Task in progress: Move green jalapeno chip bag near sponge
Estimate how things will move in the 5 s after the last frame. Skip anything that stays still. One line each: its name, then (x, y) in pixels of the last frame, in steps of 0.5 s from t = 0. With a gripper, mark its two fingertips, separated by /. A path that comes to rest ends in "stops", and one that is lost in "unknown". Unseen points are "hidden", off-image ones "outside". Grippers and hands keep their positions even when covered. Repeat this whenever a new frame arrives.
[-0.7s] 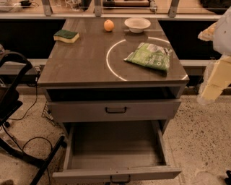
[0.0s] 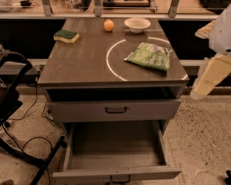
green jalapeno chip bag: (150, 57) (150, 57) (150, 57) (150, 57) (150, 56) (150, 56) (151, 56) (151, 56) (148, 52) (138, 39) (120, 20)
robot gripper: (195, 97)/(196, 34) (179, 78)/(187, 23) (164, 66)/(176, 22) (150, 61)/(162, 29) (138, 64)/(147, 42) (139, 61)/(145, 45) (139, 58)/(143, 48) (140, 56)/(142, 50) (137, 53)/(139, 47) (126, 39)/(128, 34) (108, 19)/(110, 14)

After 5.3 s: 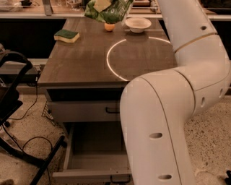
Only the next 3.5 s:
green jalapeno chip bag: (109, 10) (105, 14) (97, 21) (90, 26) (87, 29) (85, 31) (83, 36) (80, 39)
robot gripper: (96, 9)/(99, 3) (93, 12)/(95, 7) (84, 19)/(87, 14) (77, 25)/(80, 20) (75, 28)/(77, 23) (74, 30)/(76, 23) (71, 36)/(77, 21) (70, 41)/(77, 21)

